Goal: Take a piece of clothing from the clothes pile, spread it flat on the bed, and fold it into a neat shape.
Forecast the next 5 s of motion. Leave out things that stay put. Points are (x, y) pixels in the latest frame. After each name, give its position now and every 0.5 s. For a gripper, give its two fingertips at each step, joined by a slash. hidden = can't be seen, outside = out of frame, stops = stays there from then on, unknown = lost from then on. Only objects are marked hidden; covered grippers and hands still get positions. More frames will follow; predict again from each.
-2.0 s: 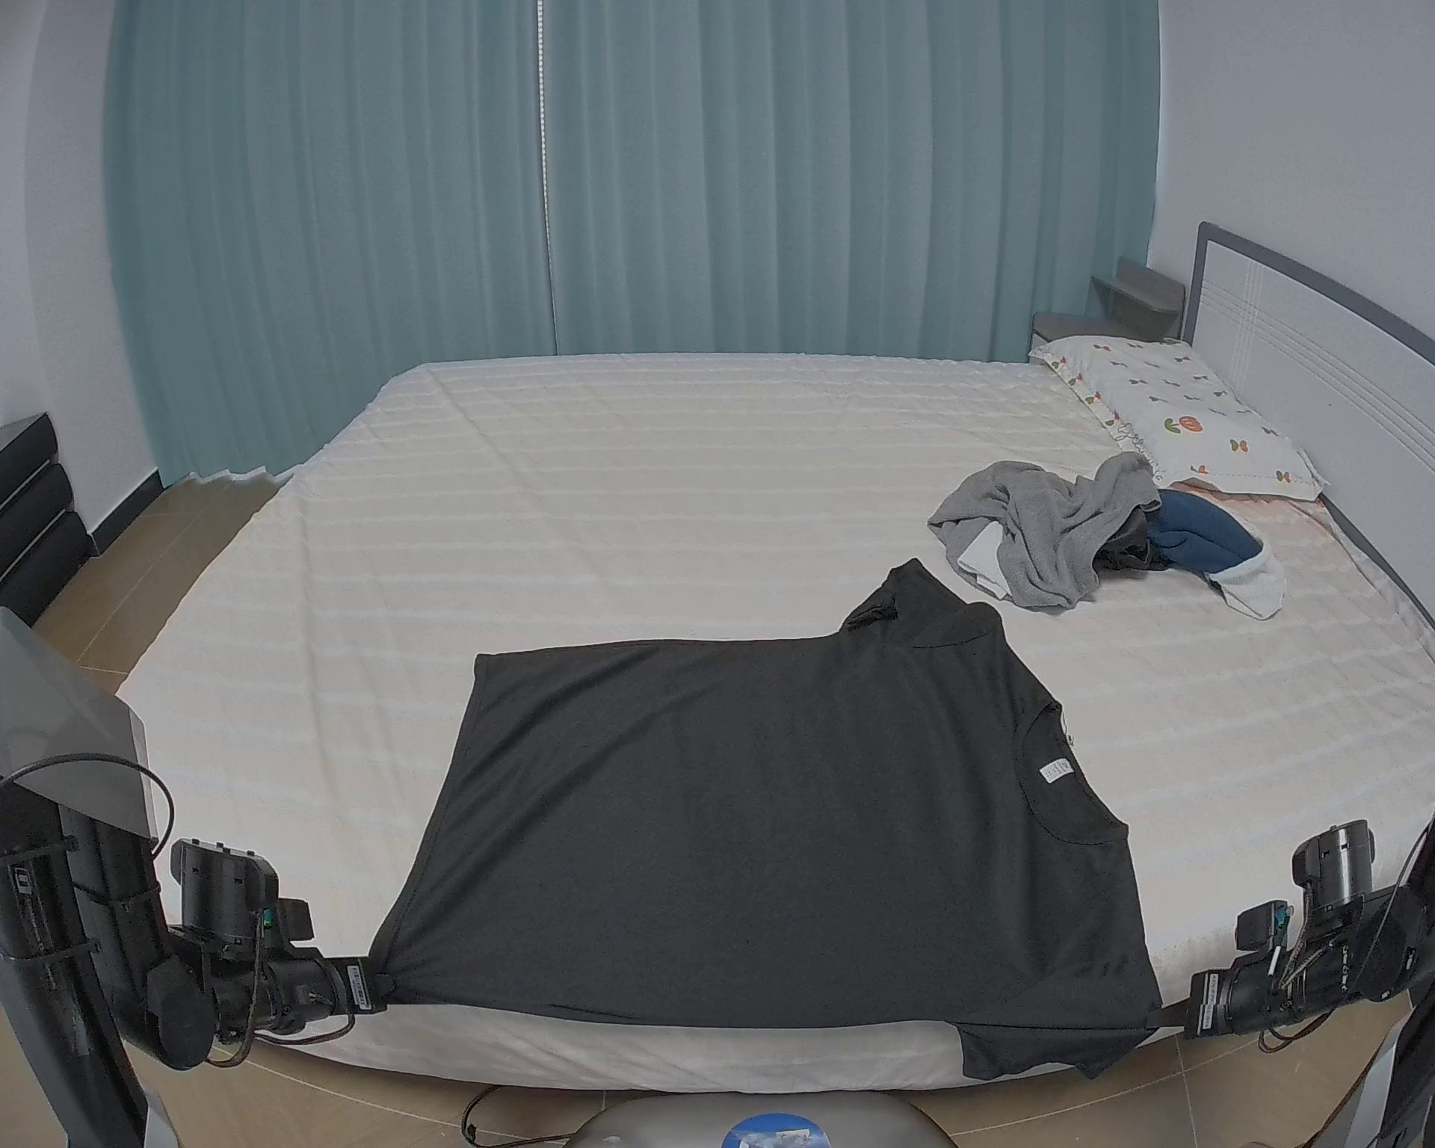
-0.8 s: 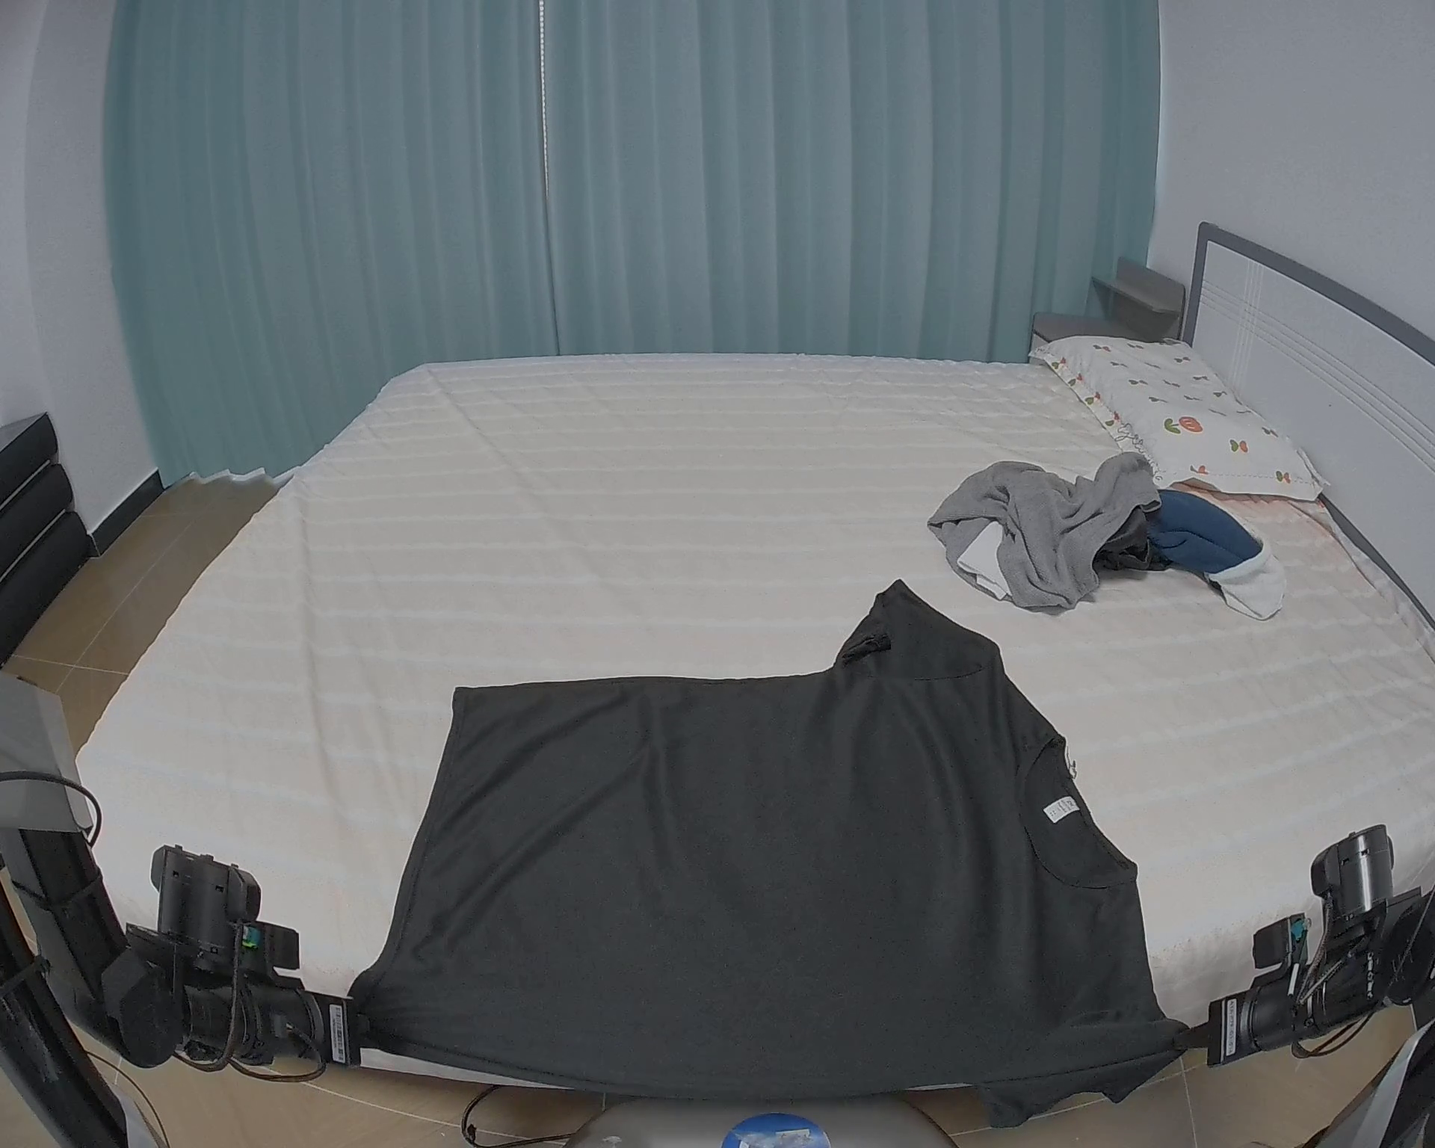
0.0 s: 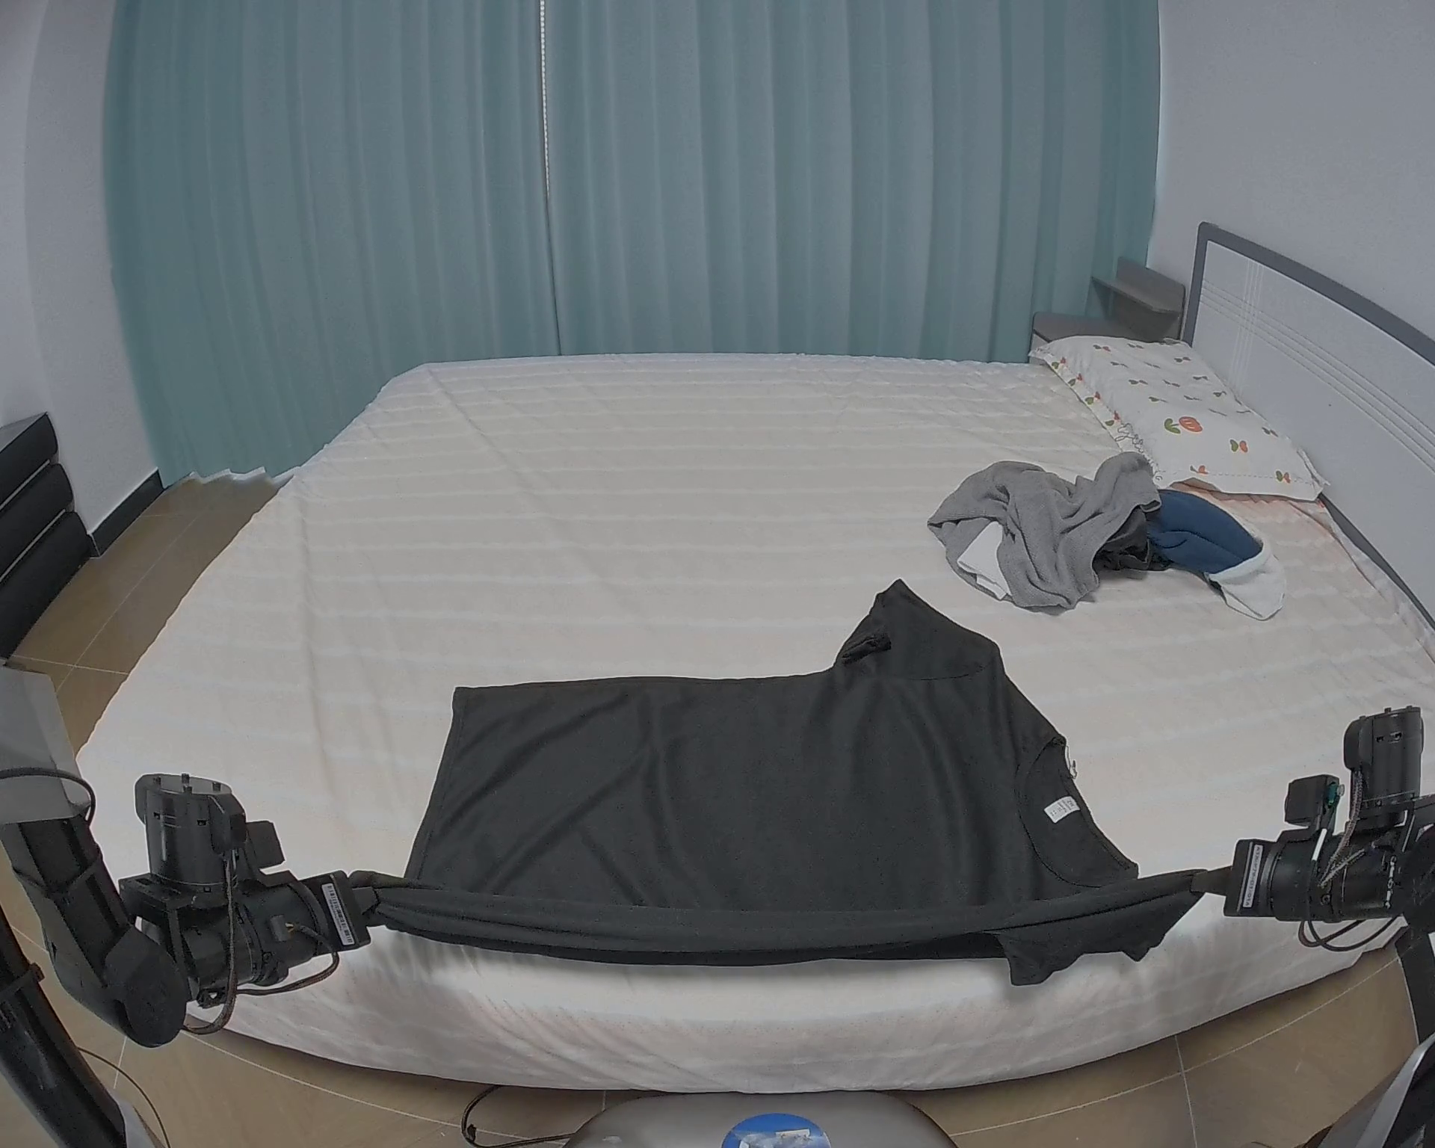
robot's left gripper: (362, 894)/(367, 893) (361, 890)/(366, 889) (380, 850)/(384, 849) (373, 846)/(378, 844) (362, 869)/(367, 867) (379, 848)/(384, 846) (403, 838)/(408, 836) (417, 831)/(430, 823) (394, 845)/(459, 792) (402, 864)/(457, 800) (407, 887)/(460, 823)
robot's right gripper: (1202, 869)/(1206, 870) (1205, 868)/(1209, 868) (1189, 834)/(1193, 835) (1172, 802)/(1175, 803) (1175, 807)/(1179, 807) (1161, 789)/(1165, 790) (1135, 782)/(1139, 783) (1106, 780)/(1117, 784) (1077, 759)/(1138, 805) (1051, 784)/(1099, 862) (997, 828)/(1049, 902)

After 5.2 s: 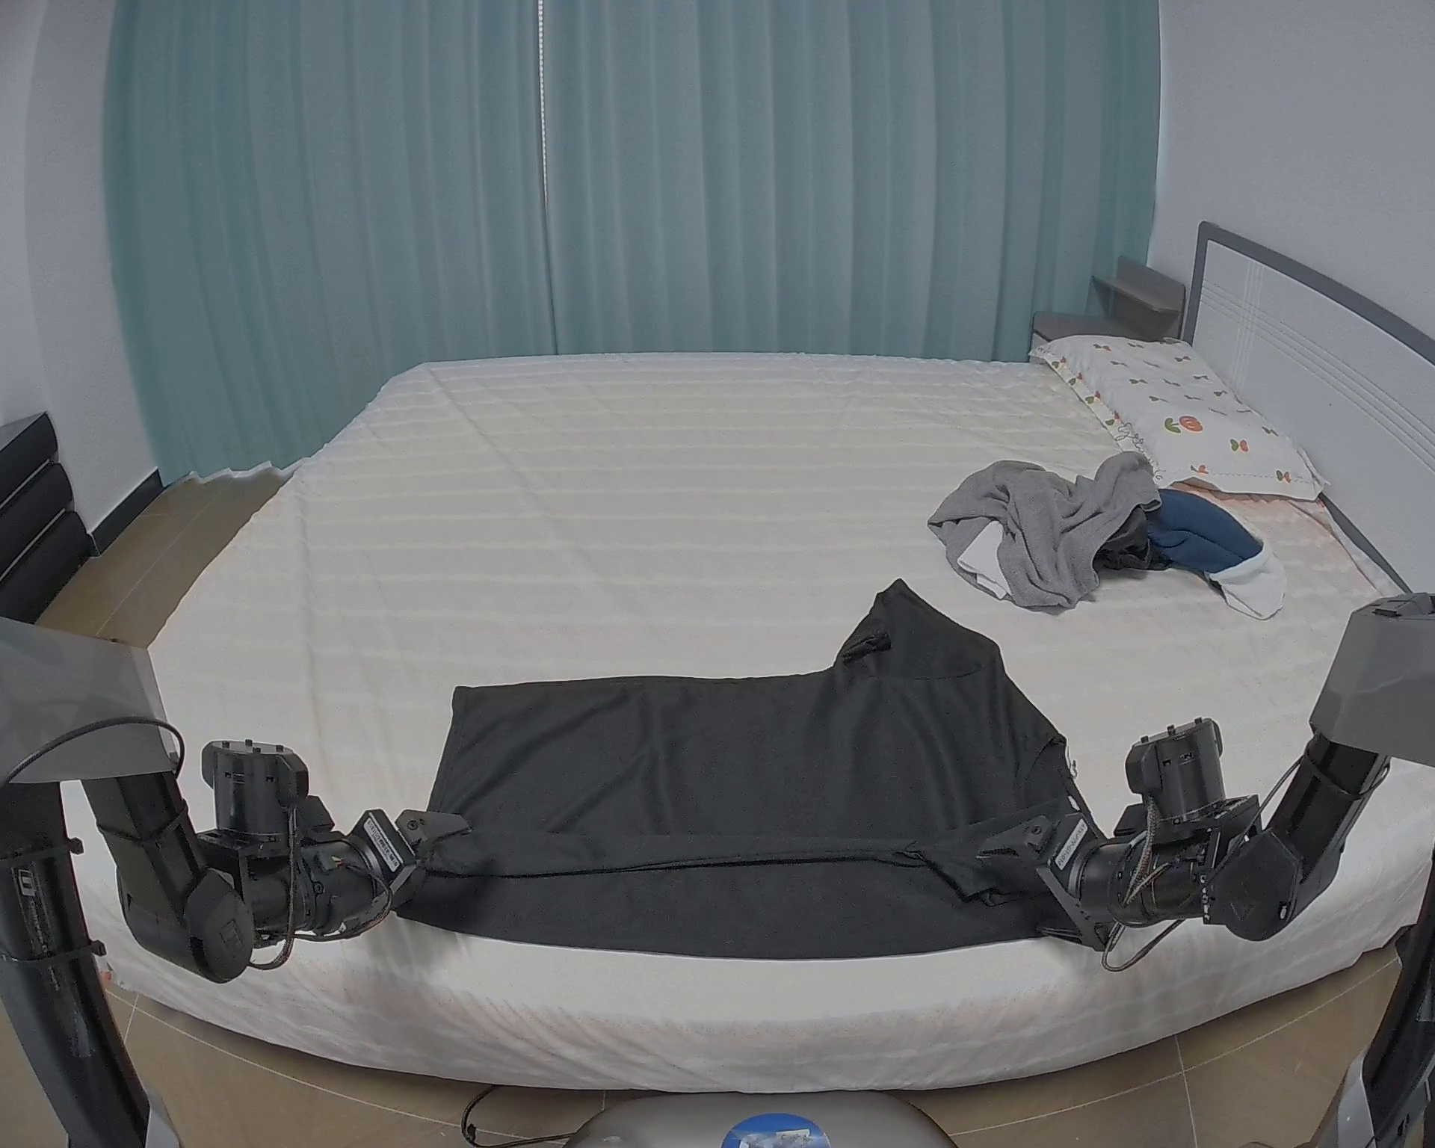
robot's right gripper: (987, 842)/(1042, 914) (996, 817)/(1043, 897) (996, 813)/(1042, 892) (994, 819)/(1042, 893) (1021, 863)/(1023, 867) (1025, 866)/(1028, 870) (1029, 887)/(1041, 901) (1051, 803)/(1099, 876) (1046, 798)/(1087, 874) (1057, 822)/(1100, 892) (1074, 867)/(1081, 878)

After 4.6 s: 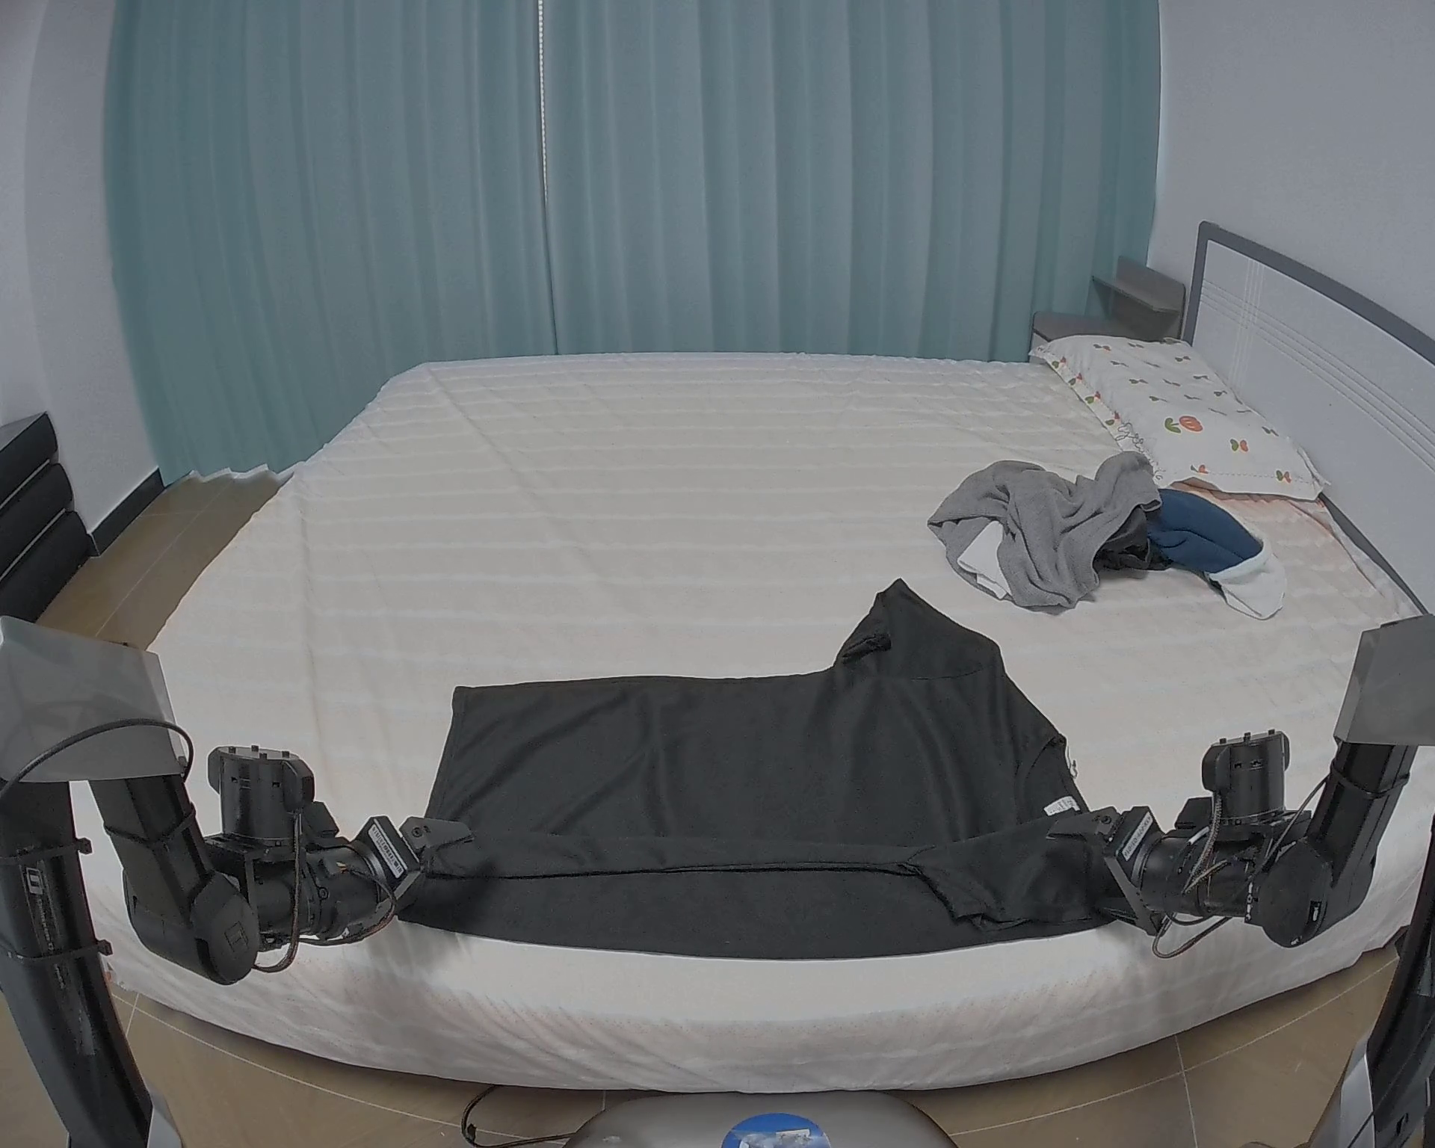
black t-shirt: (776, 798) (776, 798) (776, 798) (776, 798) (776, 798) (776, 798) (776, 798) (776, 822) (776, 844) stops
robot's left gripper: (411, 896)/(466, 834) (411, 894)/(466, 833) (411, 893)/(466, 831) (411, 893)/(466, 832) (411, 893)/(466, 832) (411, 893)/(466, 831) (401, 880)/(455, 816) (398, 847)/(441, 771) (415, 866)/(464, 794) (474, 941)/(543, 878) (477, 936)/(548, 874)
robot's right gripper: (1057, 822)/(1100, 892) (1076, 882)/(1079, 885) (1071, 859)/(1099, 894) (1050, 838)/(1097, 899) (1079, 884)/(1081, 888) (1097, 879)/(1100, 883) (1079, 839)/(1125, 900) (1112, 777)/(1149, 847) (1127, 771)/(1164, 840) (1119, 785)/(1157, 853) (1112, 794)/(1151, 861)

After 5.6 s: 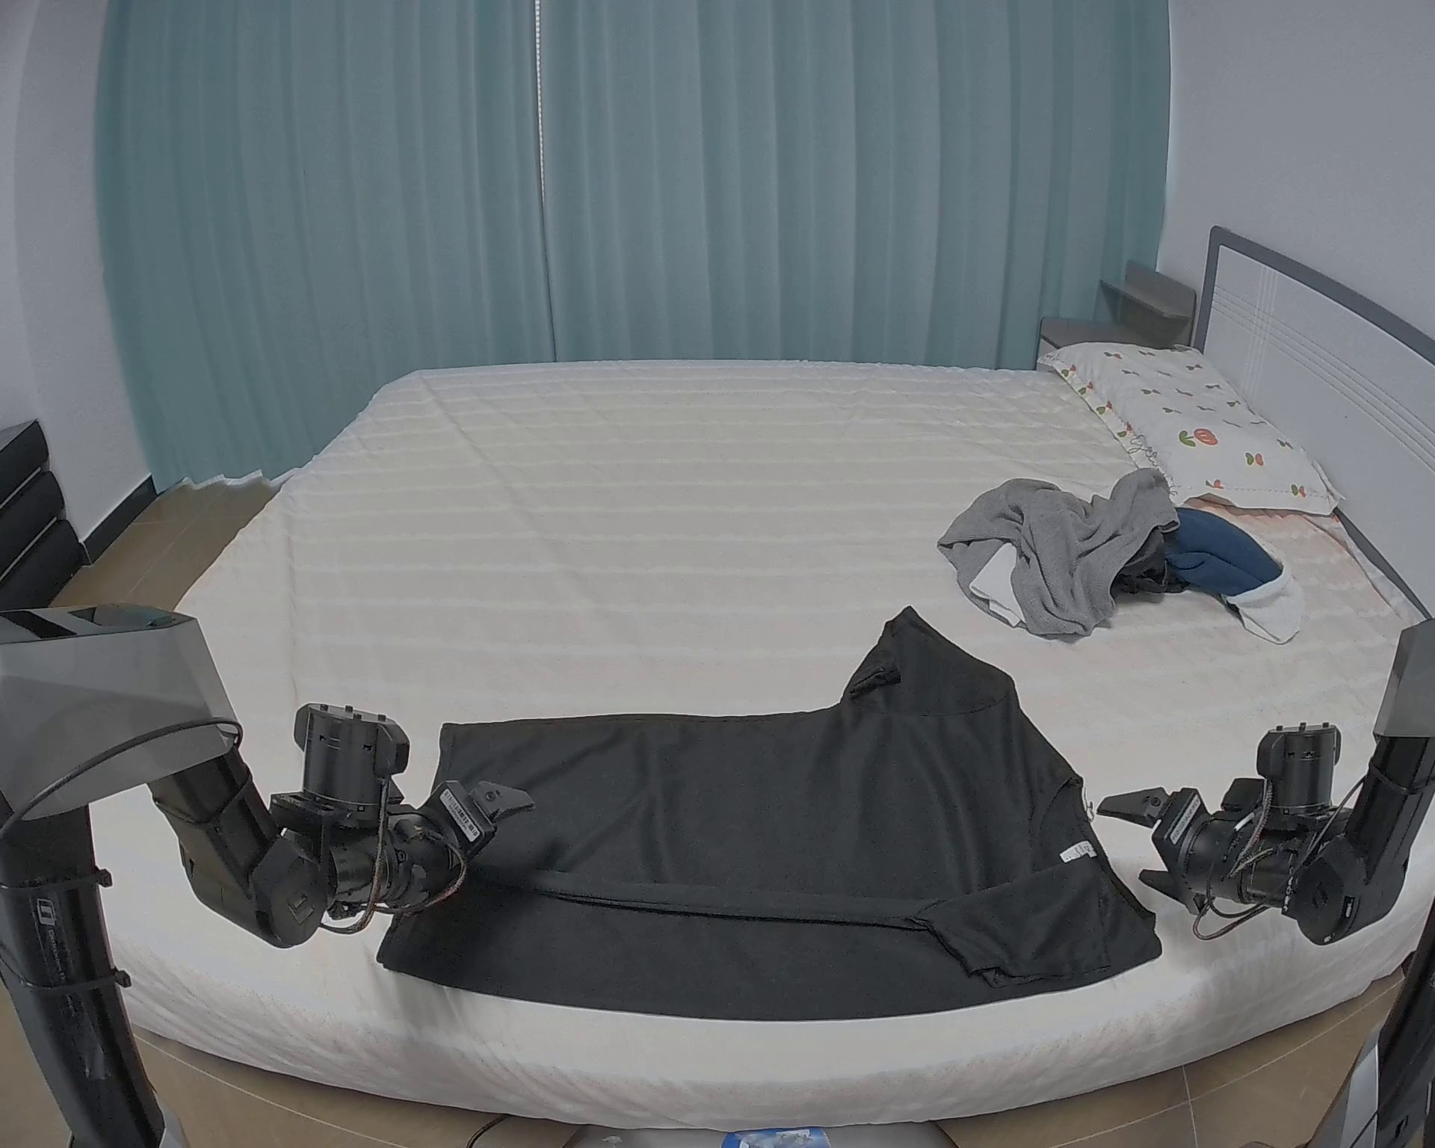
robot's left gripper: (459, 867)/(524, 800) (431, 826)/(481, 747) (413, 830)/(469, 765) (424, 841)/(482, 779) (446, 836)/(449, 833) (425, 838)/(429, 835) (399, 830)/(403, 827) stops
robot's right gripper: (1105, 799)/(1145, 865) (1104, 802)/(1143, 868) (1104, 802)/(1143, 867) (1104, 802)/(1144, 867) (1105, 800)/(1144, 866) (1108, 783)/(1147, 848) (1076, 807)/(1131, 848) (1033, 817)/(1091, 845) (1032, 813)/(1090, 840) (1052, 837)/(1079, 848) (1084, 837)/(1088, 838)

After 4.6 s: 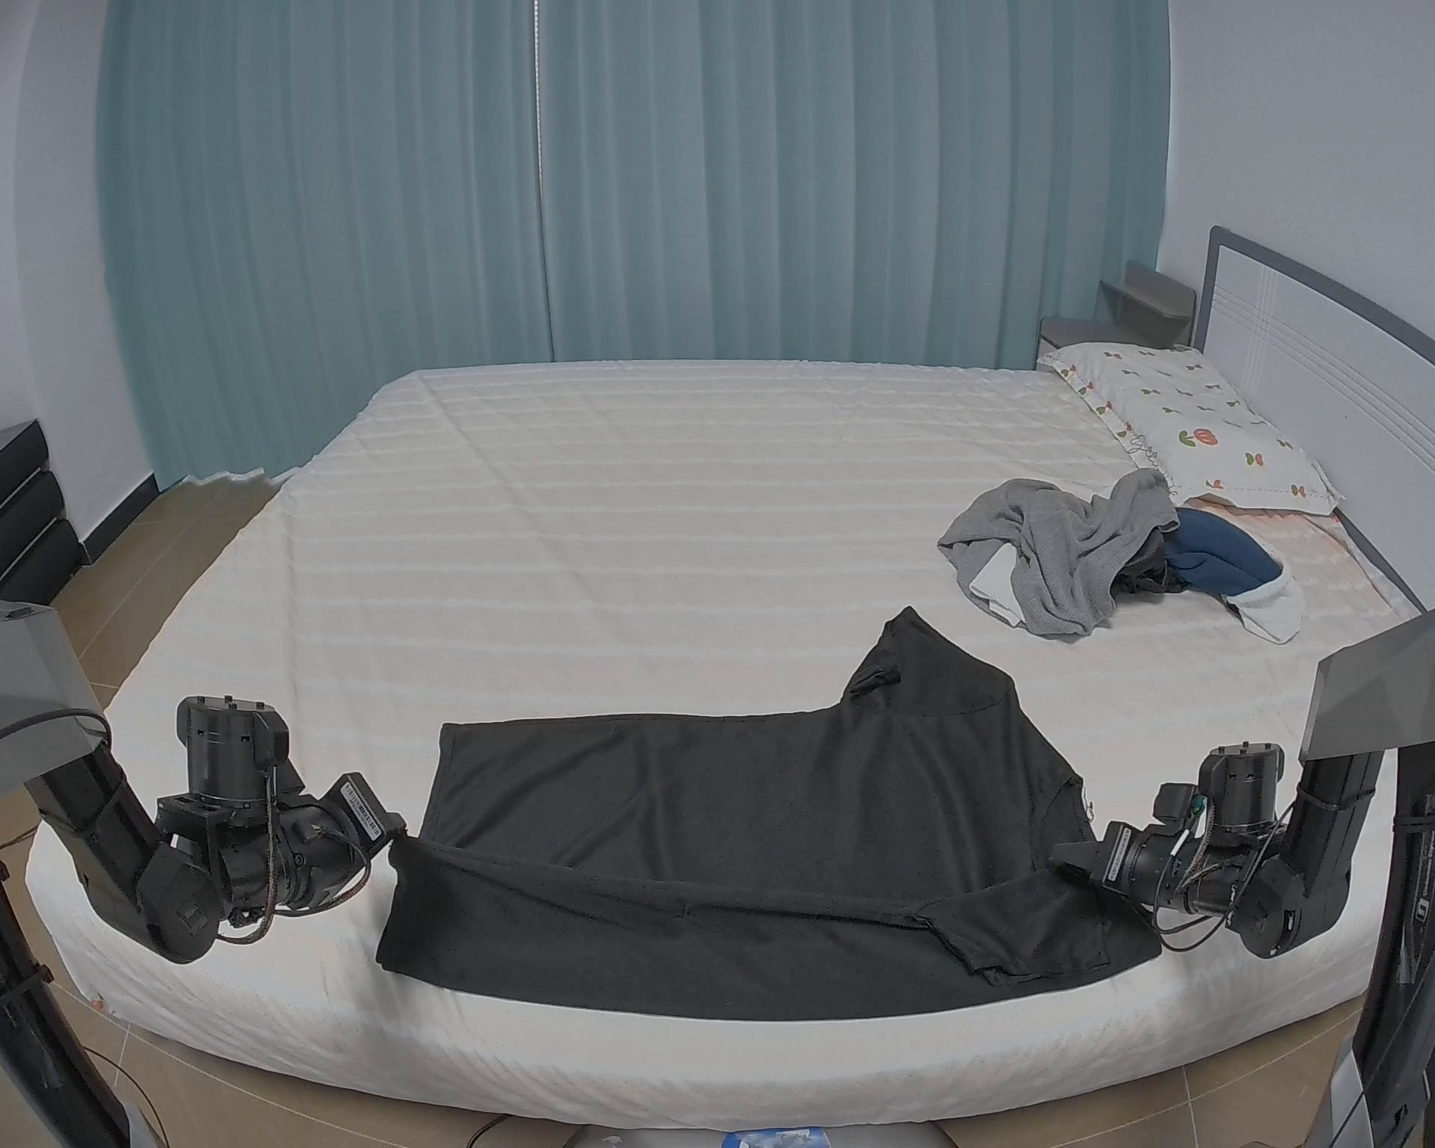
robot's left gripper: (397, 827)/(400, 824) (396, 827)/(400, 823) (396, 827)/(400, 824) (395, 827)/(398, 823) (393, 826)/(397, 823) (380, 848)/(384, 845) (357, 870)/(361, 867) (346, 891)/(350, 888) (342, 941)/(347, 939) (339, 953)/(344, 951) (330, 962)/(335, 960)
robot's right gripper: (1064, 844)/(1072, 848) (1089, 837)/(1092, 839) (1057, 825)/(1112, 852) (1068, 847)/(1097, 858) (1099, 849)/(1102, 851) (1121, 839)/(1123, 841) (1147, 828)/(1150, 830) (1160, 851)/(1163, 853) (1184, 867)/(1186, 869) stops

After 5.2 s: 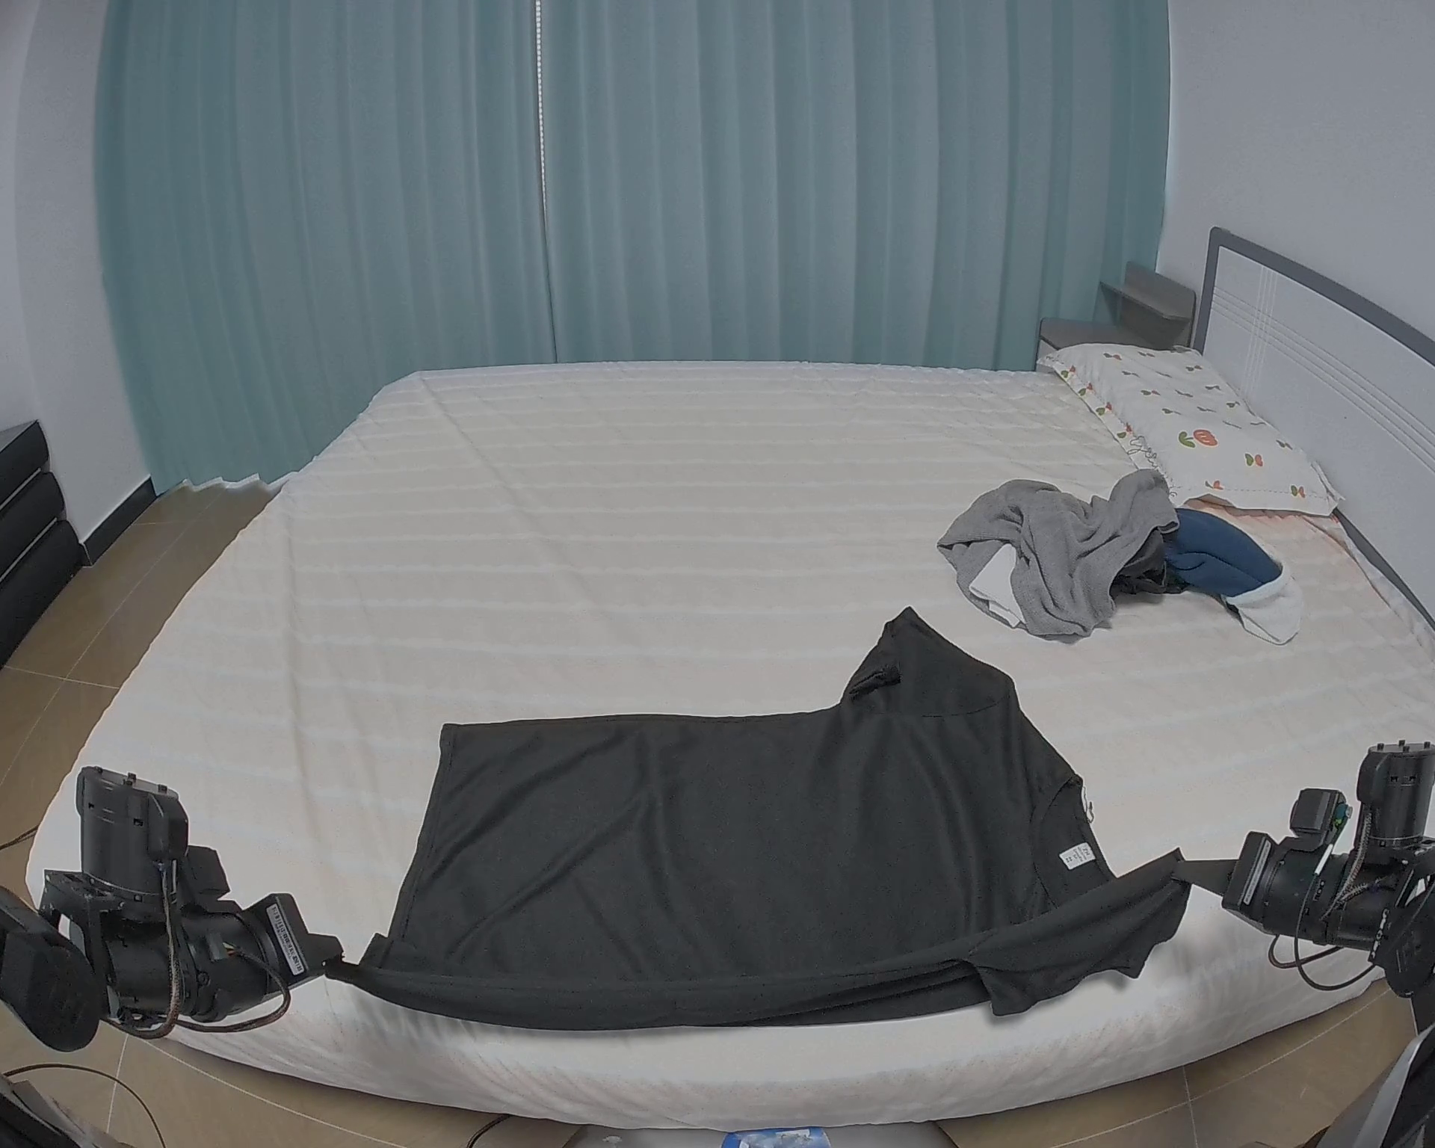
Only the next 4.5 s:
robot's left gripper: (335, 948)/(340, 946) (361, 930)/(365, 927) (362, 882)/(367, 878) (349, 860)/(353, 857) (345, 870)/(350, 867) (361, 883)/(365, 880) (381, 877)/(385, 874) (398, 876)/(402, 873) (408, 879)/(412, 876) (417, 884)/(421, 882)
robot's right gripper: (1182, 858)/(1184, 860) (1163, 839)/(1166, 840) (1149, 831)/(1151, 833) (1150, 831)/(1153, 832) (1152, 831)/(1155, 833) (1149, 827)/(1152, 829) (1133, 821)/(1136, 823) (1119, 826)/(1122, 828) (1104, 839)/(1107, 841) (1096, 846)/(1099, 848)

